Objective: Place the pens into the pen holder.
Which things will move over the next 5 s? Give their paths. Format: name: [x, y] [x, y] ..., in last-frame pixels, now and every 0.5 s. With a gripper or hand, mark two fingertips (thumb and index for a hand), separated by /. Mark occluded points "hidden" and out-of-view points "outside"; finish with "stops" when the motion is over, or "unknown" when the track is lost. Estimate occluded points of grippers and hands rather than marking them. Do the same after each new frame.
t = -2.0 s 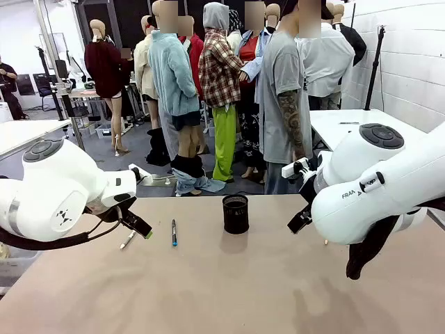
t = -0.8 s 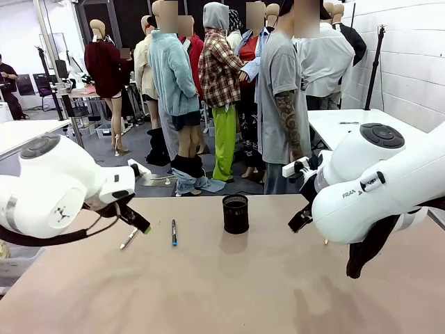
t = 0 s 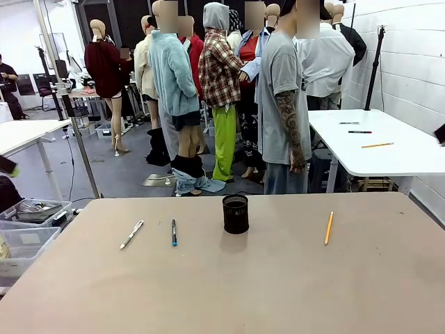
orange pencil: [329, 228] [329, 228] [329, 228] [329, 228] [329, 228] [329, 228] [329, 228] [329, 228] [327, 226] [319, 214] [311, 203]
orange pencil: [378, 145] hidden hidden hidden hidden hidden hidden [340, 102] [336, 103] hidden hidden
hand on the left: [304, 167]/[298, 173] [321, 154]/[319, 159] [337, 142]/[340, 145] [354, 129]/[361, 131] outside outside [346, 115]/[349, 119] [336, 103]/[336, 107] [332, 104]/[333, 108] outside outside
robot's left gripper: [20, 173]/outside [3, 180]/outside stops
robot's right gripper: outside/[438, 142] outside/[441, 145] [373, 184]/[344, 195] [363, 185]/[335, 196] [363, 204]/[336, 211] [353, 209]/[327, 213] [346, 223]/[320, 226] [344, 226]/[319, 229] [338, 228]/[324, 230] [327, 228]/[325, 228] [316, 221]/[315, 221]

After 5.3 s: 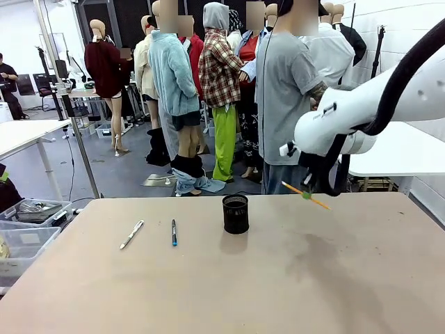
orange pencil: [307, 196] [267, 173] [239, 165] [231, 174] [229, 175] [227, 179] [224, 175] [223, 183] [224, 200] [224, 208] [225, 209]
hand on the left: outside outside outside outside outside outside [343, 121]/[350, 122] [341, 123]/[347, 125] outside outside [337, 101]/[340, 105]
robot's right gripper: [307, 197]/[306, 198] [258, 165]/[257, 166] [240, 167]/[240, 168] [229, 174]/[229, 175] [228, 175]/[228, 176] [226, 180]/[226, 181] [225, 170]/[224, 171] [223, 184]/[223, 185] [225, 194]/[225, 195] [232, 188]/[232, 195] [296, 179]/[292, 187]

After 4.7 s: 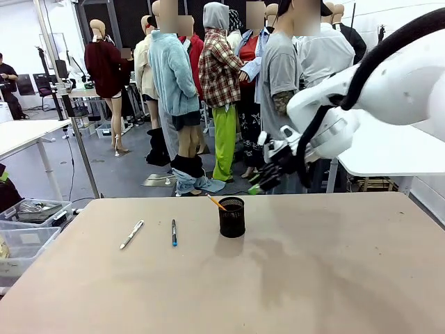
orange pencil: hidden [334, 102] [339, 101] [328, 102] [305, 105] [266, 111] [248, 119] [245, 123] [232, 127] [217, 130] [207, 132]
black pen with red cap: hidden hidden [334, 104] [324, 104] [305, 106] [266, 112] [248, 120] [245, 125] [232, 128] [217, 132] [208, 134]
grey and white pen: hidden hidden [341, 100] [324, 105] [304, 107] [265, 112] [248, 121] [245, 126] [233, 129] [218, 133] [209, 135]
hand on the left: outside [337, 101]/[340, 105] [339, 99]/[343, 104] [327, 99]/[330, 105] [307, 101]/[310, 106] [267, 107]/[269, 113] [249, 114]/[247, 120] [246, 118]/[240, 123] [234, 120]/[228, 125] [220, 123]/[212, 128] [211, 125]/[203, 130]
hand on the right: outside [334, 99]/[337, 109] [337, 98]/[339, 110] [324, 103]/[322, 113] [305, 111]/[302, 120] [274, 120]/[272, 130] [261, 127]/[253, 137] [269, 141]/[259, 149] [252, 140]/[244, 149] [228, 135]/[222, 146] [214, 132]/[210, 144]
robot's left gripper: [3, 177]/outside [3, 177]/outside [3, 177]/outside [3, 177]/outside [16, 173]/outside [109, 173]/[85, 164] [110, 171]/[87, 163] [130, 205]/[108, 199] [139, 218]/[117, 215] [143, 229]/[122, 225] [145, 238]/[125, 234]
robot's right gripper: [248, 185]/[248, 193] [330, 181]/[322, 188] [412, 189]/[394, 192] outside/[426, 205] outside/[432, 208] stops

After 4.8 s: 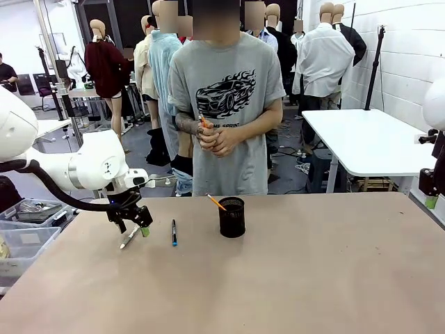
white pen: [132, 235] [132, 235] [132, 234] [131, 234] [132, 235] [133, 236] [133, 236] [133, 236] [133, 236] [147, 194] [159, 165]
orange pencil: [207, 132] [207, 133] [210, 133] [212, 132] [209, 137] [213, 165] [219, 190] [223, 203] [224, 207] stops
black pen with red cap: [208, 134] [208, 134] [210, 135] [211, 135] [208, 140] [214, 167] [223, 191] [227, 204] [226, 213] [229, 213] [231, 213]
grey and white pen: [209, 135] [209, 135] [210, 136] [212, 136] [209, 142] [215, 170] [224, 193] [229, 206] [232, 215] stops
hand on the left: [211, 125]/[203, 130] [211, 125]/[203, 131] [213, 126]/[204, 131] [214, 125]/[206, 130] [211, 129]/[202, 135] [214, 157]/[205, 167] [220, 181]/[204, 193] [226, 187]/[197, 195] [229, 176]/[184, 174] [210, 187]/[190, 191] [195, 193]/[191, 201]
hand on the right: [213, 131]/[209, 144] [215, 133]/[211, 145] [225, 137]/[222, 147] [245, 143]/[242, 151] [255, 146]/[252, 154] [257, 148]/[253, 156] [259, 151]/[254, 158] [258, 152]/[254, 159] [256, 154]/[252, 161] [272, 177]/[273, 184] [276, 192]/[280, 199]
robot's left gripper: [146, 236]/[125, 232] [143, 239]/[126, 234] [139, 238]/[132, 236] [137, 239]/[137, 239] [135, 237]/[131, 236] [138, 236]/[129, 233] [140, 240]/[131, 236] [141, 237]/[134, 234] [137, 235]/[135, 234] [147, 201]/[146, 200] [166, 160]/[165, 159]

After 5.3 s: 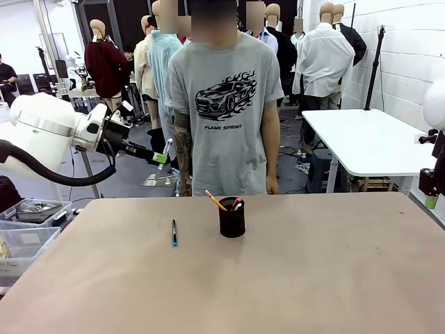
white pen: [163, 160] [185, 154] [200, 163] [215, 171] [227, 180] [230, 196] [230, 211] stops
hand on the left: [190, 193]/[187, 202] [193, 193]/[189, 201] [197, 192]/[193, 201] [201, 192]/[197, 200] [204, 191]/[200, 200] stops
hand on the right: [268, 192]/[273, 200] [264, 193]/[268, 200] [270, 192]/[274, 199] [275, 192]/[280, 199] [280, 192]/[284, 199] stops
robot's left gripper: [165, 160]/[164, 160] [186, 156]/[186, 155] [208, 161]/[209, 160] [221, 170]/[222, 168] [230, 179]/[231, 177] [232, 187]/[233, 185] [229, 179]/[232, 174] [198, 144]/[201, 139] [157, 141]/[154, 137] [157, 193]/[150, 192] [174, 214]/[166, 214]

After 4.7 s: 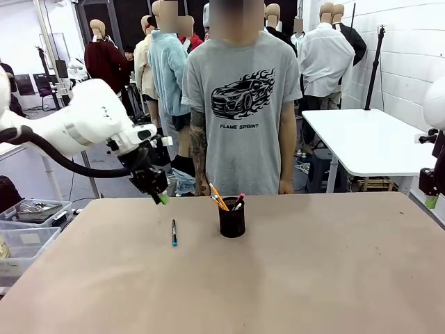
black pen with blue cap: [174, 232] [174, 232] [174, 232] [174, 232] [174, 232] [172, 233] [171, 234] [169, 225] [166, 211] [190, 179] [209, 161]
robot's left gripper: [166, 202]/[160, 202] [174, 216]/[167, 215] [177, 224]/[168, 223] [182, 230]/[172, 230] [176, 228]/[166, 227] [177, 231]/[167, 230] [173, 232]/[170, 232] [173, 230]/[170, 230] [170, 210]/[167, 210] [202, 177]/[199, 177] [207, 160]/[206, 160]

